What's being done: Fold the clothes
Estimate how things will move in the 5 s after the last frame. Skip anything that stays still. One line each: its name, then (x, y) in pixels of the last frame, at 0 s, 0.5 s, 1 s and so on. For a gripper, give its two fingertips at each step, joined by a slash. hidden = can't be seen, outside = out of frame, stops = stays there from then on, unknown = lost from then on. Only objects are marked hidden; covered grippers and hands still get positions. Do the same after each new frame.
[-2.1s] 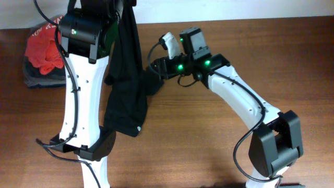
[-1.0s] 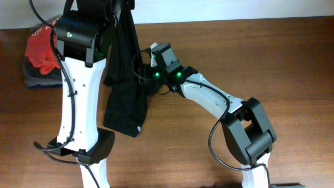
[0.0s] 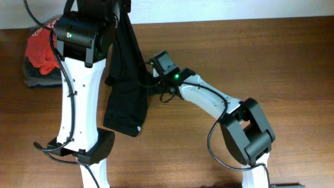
black T-shirt: (126, 79) (152, 65) (201, 46) (185, 74) (191, 94) (196, 86) (194, 81) (193, 77) (194, 79) stops
robot's left gripper: outside outside outside (71, 13)/(71, 13) (79, 38)/(79, 38) (106, 36)/(106, 36) (115, 29)/(115, 29) (121, 23)/(121, 23) (114, 30)/(131, 28) (111, 34)/(135, 35) (138, 10)/(158, 17)
robot's right gripper: (148, 86)/(149, 86) (201, 57)/(201, 57) (278, 33)/(279, 33) (321, 59)/(321, 59) (301, 70)/(301, 70) (276, 57)/(277, 57) (247, 42)/(247, 42) (241, 31)/(242, 31) (235, 23)/(252, 24) (239, 24)/(261, 29) (232, 33)/(251, 38)

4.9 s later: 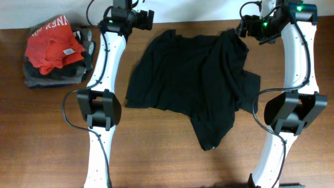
black T-shirt: (195, 80) (195, 80) (195, 80) (192, 78) (187, 76) (186, 76) stops
robot's left gripper: (133, 9)/(154, 15) (152, 27)/(169, 34) (157, 32)/(164, 35) (146, 33)/(146, 33) (117, 35)/(136, 35) (109, 36)/(132, 35) (97, 29)/(125, 28) (90, 60)/(118, 58) (105, 90)/(127, 88) (114, 108)/(128, 107) (121, 106)/(121, 106)
robot's right gripper: (235, 32)/(254, 37) (228, 34)/(247, 38) (228, 34)/(247, 38) (228, 35)/(247, 39) (228, 35)/(247, 39) (236, 36)/(259, 41) (243, 50)/(272, 58) (251, 95)/(281, 107) (224, 119)/(251, 128) (219, 121)/(245, 130) (219, 122)/(245, 131)

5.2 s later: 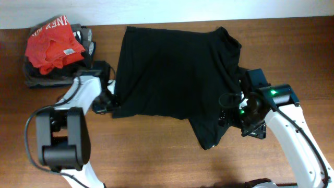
black T-shirt: (184, 78) (184, 78) (184, 78) (184, 78) (182, 79) (179, 78) (179, 76) (178, 71) (178, 72) (177, 78) (176, 84)
robot's left gripper: (115, 112)/(115, 112) (105, 95)/(105, 95) (105, 95)/(105, 95) (105, 95)/(105, 95) (98, 99)/(98, 99) (94, 100)/(94, 100) (94, 97)/(94, 97) (93, 94)/(93, 94) (87, 95)/(87, 95) (83, 97)/(83, 97) (88, 97)/(88, 97)
robot's right gripper: (219, 124)/(246, 133) (209, 143)/(223, 146) (203, 143)/(221, 148) (213, 148)/(213, 148) (230, 136)/(230, 136) (241, 127)/(243, 128) (240, 120)/(240, 120) (243, 96)/(243, 96) (253, 101)/(253, 101) (258, 108)/(258, 108) (250, 103)/(250, 103)

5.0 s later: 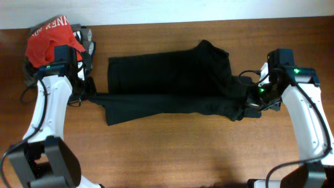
robot's left gripper: (88, 97)/(88, 97) (95, 93)/(95, 93) (98, 92)/(106, 91) (87, 88)/(106, 84) (84, 47)/(108, 45) (107, 50)/(127, 52) (110, 56)/(127, 63) (114, 60)/(121, 63) (118, 62)/(118, 62) (117, 66)/(117, 66) (116, 68)/(116, 68)
robot's right gripper: (250, 103)/(250, 103) (245, 96)/(245, 96) (241, 97)/(246, 99) (244, 83)/(255, 85) (243, 45)/(262, 48) (215, 47)/(231, 46) (215, 48)/(232, 47) (215, 48)/(232, 46) (217, 47)/(234, 46) (217, 45)/(228, 44) (216, 54)/(229, 56)

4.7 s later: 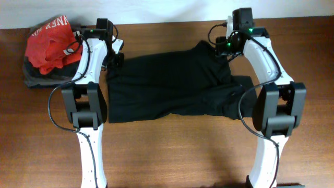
black T-shirt: (179, 85) (179, 85) (179, 85) (179, 84) (178, 80) (177, 82) (179, 87) (180, 91) stops
robot's left gripper: (116, 68)/(116, 68) (116, 68)/(116, 68) (116, 65)/(116, 65) (116, 64)/(116, 64) (113, 48)/(113, 48) (112, 54)/(112, 54) (107, 64)/(107, 64) (107, 73)/(107, 73) (112, 87)/(112, 87) (109, 88)/(117, 89) (106, 76)/(116, 77)
robot's right gripper: (216, 50)/(230, 50) (217, 51)/(228, 53) (220, 50)/(226, 51) (222, 54)/(222, 54) (234, 54)/(234, 54) (238, 54)/(238, 54) (246, 70)/(247, 70) (246, 81)/(246, 81) (247, 89)/(247, 89) (243, 87)/(255, 89) (242, 76)/(255, 78)

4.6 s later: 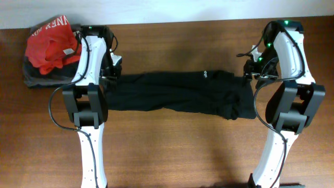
robot's left gripper: (108, 86)/(117, 87) (107, 74)/(116, 75) (110, 61)/(120, 61) (90, 56)/(105, 55) (85, 54)/(103, 53) (99, 63)/(117, 63) (105, 80)/(124, 82) (98, 88)/(117, 90) (103, 91)/(120, 94) (115, 95)/(115, 95) (108, 94)/(109, 94)
robot's right gripper: (243, 85)/(256, 87) (238, 73)/(250, 75) (231, 61)/(243, 62) (256, 60)/(277, 63) (263, 63)/(291, 68) (249, 91)/(277, 96) (239, 90)/(264, 94) (239, 88)/(264, 91) (239, 88)/(263, 91) (239, 88)/(262, 91) (241, 86)/(242, 86)

